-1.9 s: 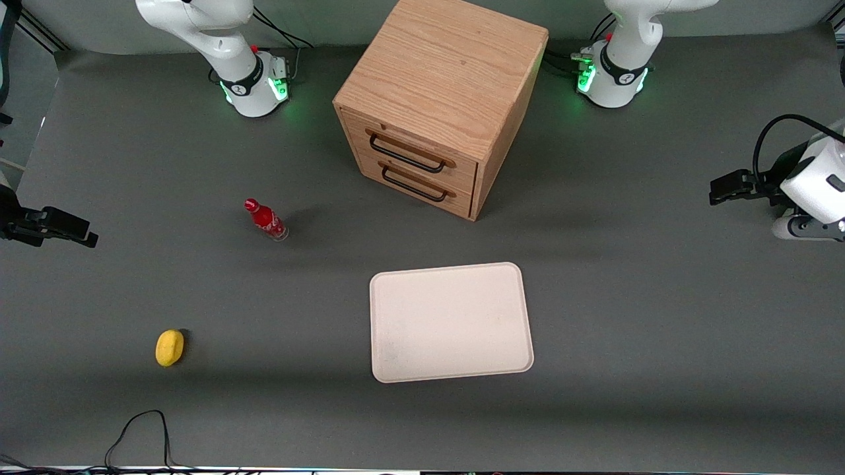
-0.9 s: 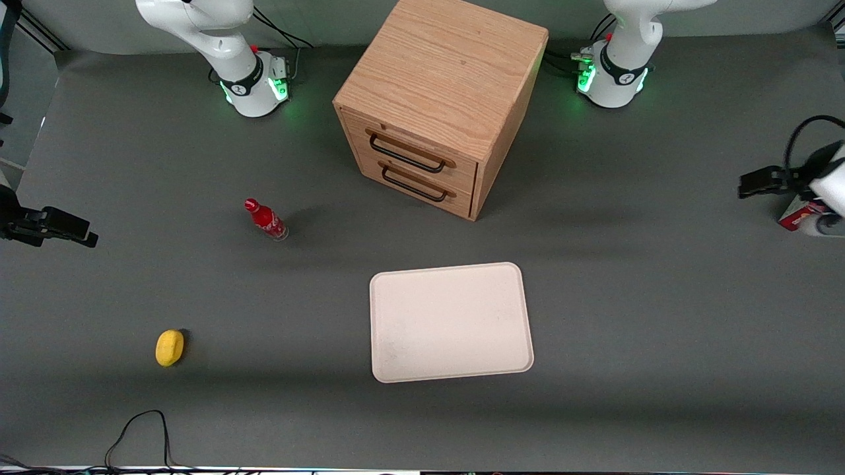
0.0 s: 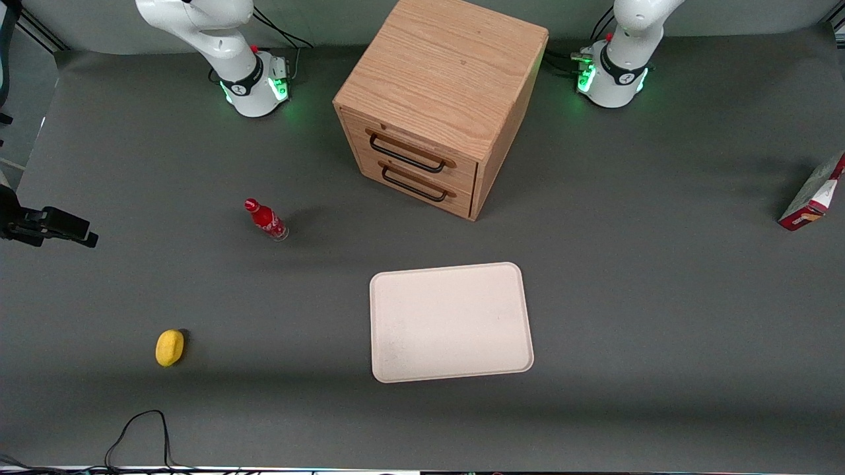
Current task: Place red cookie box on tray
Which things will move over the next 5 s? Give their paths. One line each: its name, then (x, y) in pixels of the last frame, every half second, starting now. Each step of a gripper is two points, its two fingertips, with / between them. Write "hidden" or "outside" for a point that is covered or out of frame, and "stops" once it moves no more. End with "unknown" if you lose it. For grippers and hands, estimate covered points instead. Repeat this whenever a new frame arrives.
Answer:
gripper: outside outside outside outside (839, 153)/outside (822, 169)/outside (820, 174)/outside (831, 184)/(834, 186) outside outside outside

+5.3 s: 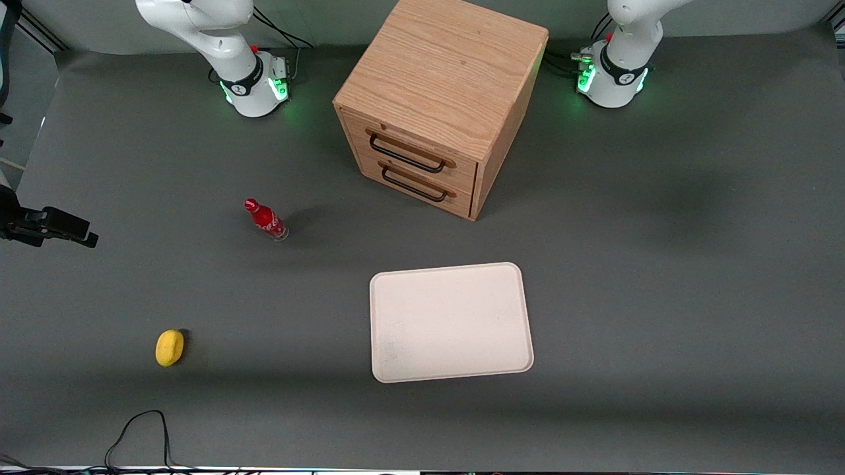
red cookie box: hidden (721, 241) (601, 257) (534, 261) (525, 289) (515, 304) (511, 310) stops
gripper: outside (758, 235)/(759, 235) (591, 262)/(592, 262) (533, 247)/(534, 247) (522, 295)/(523, 295) (512, 310)/(513, 310) (507, 310)/(512, 310) (502, 301)/(539, 300) (536, 245)/(588, 242) (620, 242)/(675, 239) (678, 239)/(732, 237)

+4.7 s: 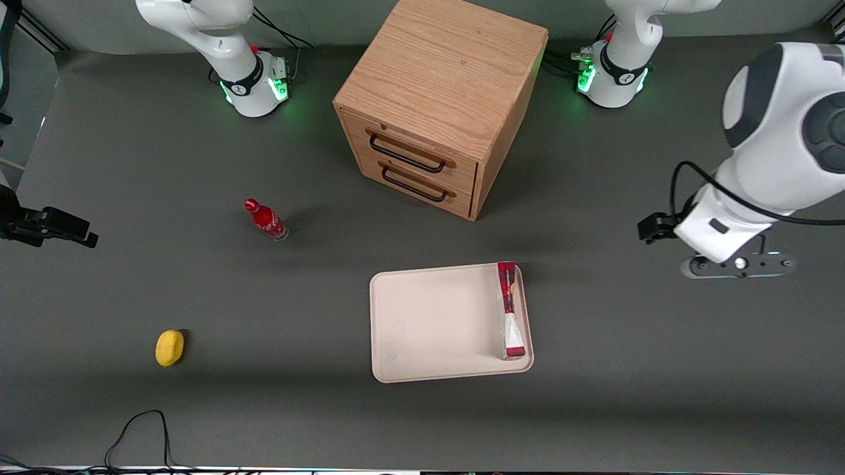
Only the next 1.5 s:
gripper: (648, 239)/(702, 237) (681, 241)/(735, 239) (711, 236)/(766, 235) (707, 221)/(760, 220)

